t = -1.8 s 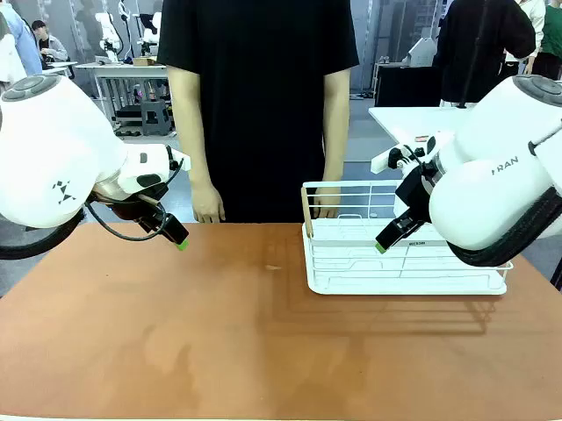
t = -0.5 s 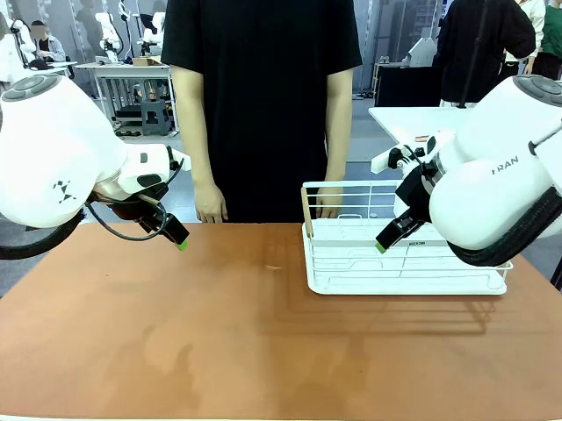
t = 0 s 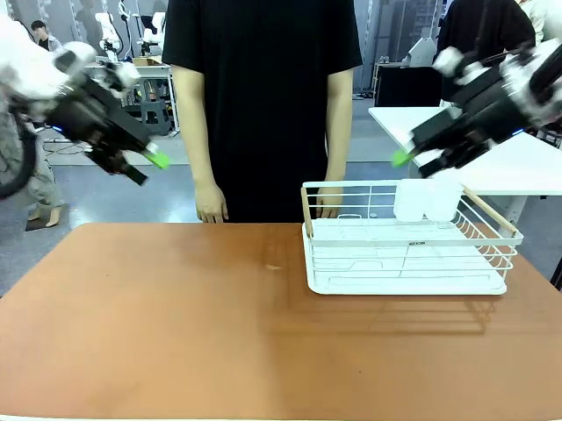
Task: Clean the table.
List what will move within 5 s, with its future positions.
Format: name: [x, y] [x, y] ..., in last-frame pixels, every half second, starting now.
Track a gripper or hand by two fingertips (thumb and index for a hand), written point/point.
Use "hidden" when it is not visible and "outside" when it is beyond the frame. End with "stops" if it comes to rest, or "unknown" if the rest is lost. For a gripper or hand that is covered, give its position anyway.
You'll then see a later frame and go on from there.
pink lint roller: hidden [438, 135] [438, 135] [438, 135] [438, 135] [438, 135] [438, 135] [440, 133] [418, 123] [321, 124] [265, 125]
hand on the left: [227, 218]/[220, 226] [227, 218]/[220, 226] [226, 218]/[219, 226] [227, 218]/[220, 227] [239, 223]/[232, 232] [251, 228]/[244, 237] [294, 207]/[286, 217] [325, 187]/[318, 195] [298, 177]/[296, 185] [281, 139]/[285, 149] [264, 119]/[264, 133]
hand on the right: [317, 213]/[321, 222] [317, 213]/[321, 222] [316, 213]/[320, 221] [315, 209]/[320, 217] [319, 194]/[324, 200] [323, 178]/[328, 183] [371, 154]/[379, 157] [422, 132]/[431, 132] [420, 115]/[420, 122] [339, 104]/[332, 118] [273, 114]/[266, 129]
robot's left gripper: [171, 174]/[151, 186] [53, 132]/[64, 173] outside outside stops
robot's right gripper: [417, 177]/[392, 167] [495, 171]/[499, 122] outside outside stops

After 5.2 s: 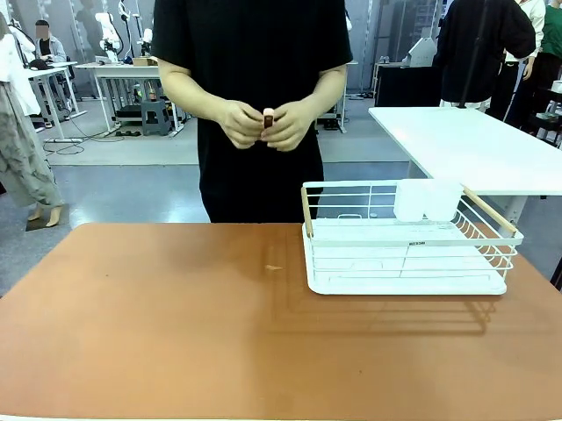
pink lint roller: [268, 121] [367, 140] [408, 149] [421, 154] [419, 161] [417, 163] [414, 164] stops
hand on the left: [263, 118]/[260, 135] [220, 209]/[222, 215] [230, 209]/[229, 218] [238, 212]/[234, 221] [224, 211]/[221, 219] [217, 211]/[214, 219] stops
hand on the right: [273, 116]/[263, 134] [385, 131]/[393, 146] [418, 140]/[431, 154] [427, 145]/[443, 158] [424, 150]/[439, 162] [422, 153]/[437, 164] [419, 153]/[434, 165] [417, 153]/[432, 166] stops
robot's right gripper: outside outside outside outside outside [555, 168]/[556, 110] [483, 162]/[470, 111] [454, 175]/[438, 128] [442, 184]/[429, 137] [433, 176]/[426, 150] [430, 163]/[429, 161]

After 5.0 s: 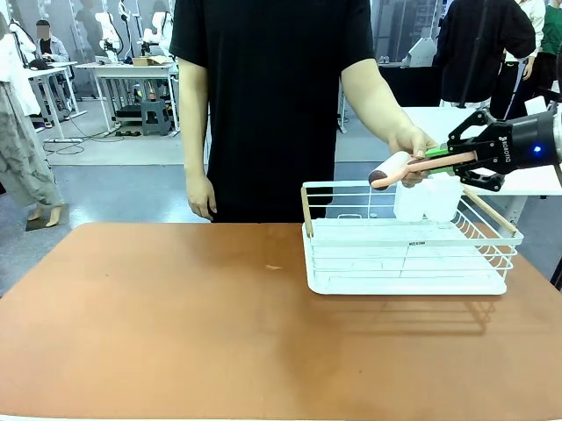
white wire dish rack: [410, 239] [410, 239] [410, 239] [410, 239] [410, 239] [369, 218] [328, 196] [296, 183] [265, 171] [233, 158] [231, 154]
hand on the left: [215, 211]/[212, 219] [215, 212]/[212, 221] [215, 215]/[211, 222] [247, 214]/[244, 222] [298, 214]/[292, 233] [274, 200]/[264, 218] [251, 185]/[237, 203] [228, 171]/[217, 188] [206, 157]/[198, 173] [183, 143]/[178, 158] [183, 138]/[178, 151]
hand on the right: [419, 156]/[430, 168] [403, 156]/[413, 168] [363, 161]/[370, 170] [364, 203]/[369, 215] [470, 200]/[481, 214] [433, 187]/[448, 198] [397, 175]/[415, 182] [367, 166]/[382, 178] [337, 156]/[348, 174] [307, 147]/[315, 170] [303, 145]/[310, 167]
robot's right gripper: [430, 163]/[429, 161] [433, 166]/[430, 156] [433, 167]/[430, 156] [433, 167]/[430, 156] [433, 167]/[430, 156] [433, 167]/[430, 156] [433, 167]/[430, 156] [433, 167]/[430, 156] [433, 167]/[430, 156] [433, 167]/[430, 156] [449, 161]/[443, 152]

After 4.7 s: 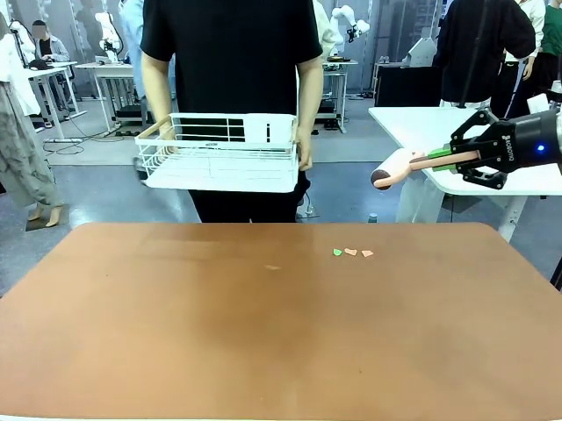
white wire dish rack: [220, 153] [239, 154] [257, 155] [262, 156] [265, 155] [267, 153] [269, 153] [270, 152] [269, 152] [265, 152] [263, 153]
pink lint roller: [416, 167] [426, 168] [436, 170] [436, 172] [447, 181] [437, 206] [425, 220] [422, 225] [418, 229] [413, 235] [401, 241]
hand on the left: [174, 138]/[170, 152] [189, 139]/[183, 151] [204, 140]/[195, 151] [208, 141]/[199, 152] [212, 141]/[204, 151] [215, 140]/[207, 150] [217, 140]/[208, 150] [219, 140]/[210, 149] [219, 140]/[210, 149] [215, 139]/[207, 149] [213, 141]/[204, 150]
hand on the right: [295, 144]/[301, 168] [308, 146]/[316, 166] [321, 147]/[330, 164] [326, 147]/[335, 164] [327, 146]/[337, 162] [328, 146]/[337, 160] [328, 146]/[337, 160] [329, 146]/[338, 160] [328, 146]/[337, 160] [325, 146]/[334, 160] [322, 147]/[332, 160]
robot's right gripper: [433, 166]/[430, 156] [450, 161]/[445, 152] [450, 161]/[445, 152] [455, 166]/[449, 157] [476, 164]/[467, 160] [446, 192]/[437, 190] [438, 211]/[430, 209] [439, 208]/[430, 206] [431, 216]/[423, 213] [428, 220]/[421, 218] [425, 229]/[418, 226]

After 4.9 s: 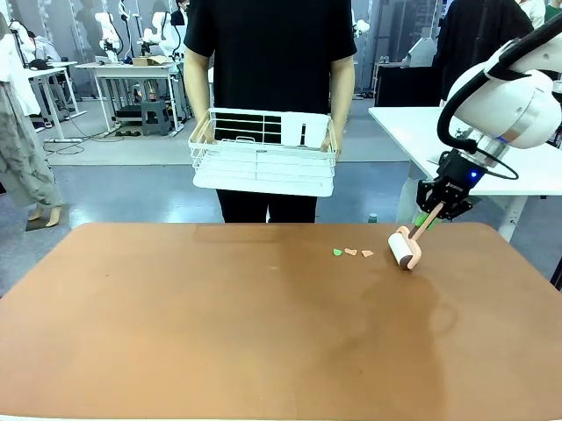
white wire dish rack: [263, 153] [262, 153] [261, 154] [258, 154] [253, 155] [248, 156] [250, 157] [258, 159] [269, 162] [278, 170] [280, 198]
pink lint roller: [411, 240] [362, 243] [314, 245] [294, 246] [313, 245] [377, 240] [486, 244] [521, 258] stops
orange paper scrap: [367, 253] [329, 249] [291, 244] [278, 242] [303, 240] [367, 240] [471, 245] [505, 256] stops
hand on the left: [213, 140]/[205, 150] [212, 142]/[203, 151] [210, 144]/[201, 152] [208, 145]/[198, 153] [204, 145]/[195, 153] [200, 145]/[189, 153] [200, 148]/[190, 156] [207, 151]/[197, 159] [216, 151]/[206, 160] [222, 158]/[211, 167] [212, 181]/[202, 191]
hand on the right: [322, 147]/[332, 160] [321, 147]/[330, 160] [319, 147]/[329, 159] [316, 147]/[326, 159] [312, 148]/[321, 161] [309, 149]/[317, 162] [311, 151]/[321, 163] [319, 154]/[330, 165] [332, 156]/[342, 167] [342, 163]/[352, 174] [351, 180]/[362, 193]
robot's right gripper: [426, 227]/[419, 224] [417, 232]/[411, 228] [349, 237]/[344, 233] [309, 239]/[304, 234] [320, 238]/[314, 233] [386, 224]/[378, 221] [508, 223]/[496, 224] [539, 235]/[526, 234] stops

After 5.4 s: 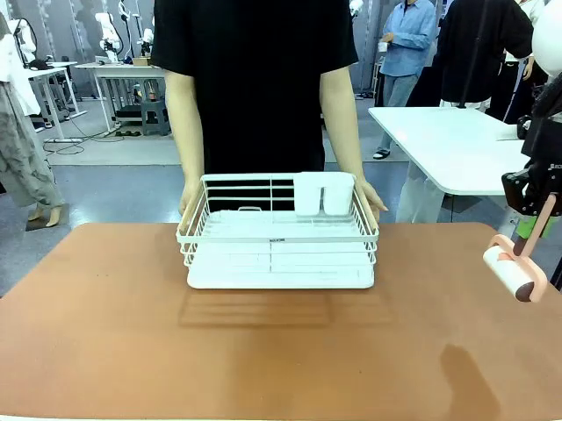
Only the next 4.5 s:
pink lint roller: [520, 259] [520, 259] [520, 259] [520, 259] [506, 242] [475, 207] [459, 208] [454, 231] [447, 242] [443, 248]
orange paper scrap: [504, 257] [504, 257] [504, 257] [504, 257] [494, 241] hidden [467, 225] [461, 247] [454, 256] [450, 262]
hand on the left: [193, 208]/[183, 218] [189, 207]/[182, 215] [217, 195]/[212, 203] [239, 201]/[236, 211] [217, 199]/[211, 209] [208, 202]/[202, 212] [218, 205]/[212, 216] [222, 207]/[218, 218] [226, 208]/[221, 218] [227, 208]/[223, 218]
hand on the right: [365, 203]/[378, 219] [362, 198]/[370, 210] [361, 197]/[366, 207] [345, 195]/[348, 205] [332, 190]/[336, 202] [320, 193]/[324, 204] [322, 193]/[325, 204] stops
robot's right gripper: [538, 235]/[525, 235] [538, 235]/[525, 235] [538, 235]/[525, 235] [538, 235]/[525, 235] [531, 228]/[518, 227] [487, 191]/[478, 184] [473, 191]/[469, 184] [463, 226]/[461, 218] [453, 237]/[450, 229] [453, 246]/[449, 235]

